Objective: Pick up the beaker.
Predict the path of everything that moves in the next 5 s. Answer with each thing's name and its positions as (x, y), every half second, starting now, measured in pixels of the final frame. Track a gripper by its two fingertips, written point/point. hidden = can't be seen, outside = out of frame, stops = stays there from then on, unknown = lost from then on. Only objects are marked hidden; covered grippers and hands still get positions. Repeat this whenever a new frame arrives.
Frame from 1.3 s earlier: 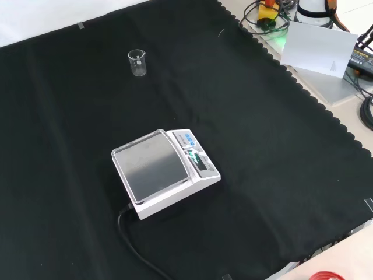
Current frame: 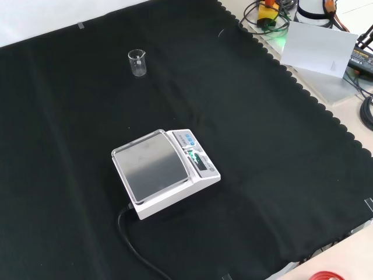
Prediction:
white robot gripper: outside outside (136, 8)/(160, 12) (132, 12)/(155, 16) (125, 12)/(147, 17) (120, 21)/(141, 24) (119, 35)/(141, 37) (119, 43)/(147, 45) (120, 52)/(154, 54) (123, 58)/(156, 58) (125, 62)/(157, 61)

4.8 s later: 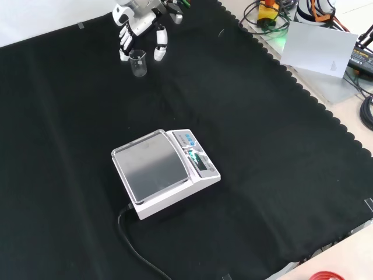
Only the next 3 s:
small glass beaker: (138, 63) (139, 64) (140, 65) (140, 64) (138, 61) (137, 57) (136, 52)
white robot gripper: (125, 60)/(157, 60) (126, 65)/(156, 64) (131, 67)/(149, 64) (131, 66)/(149, 64) (131, 62)/(149, 62) (129, 58)/(148, 58) (128, 54)/(147, 53)

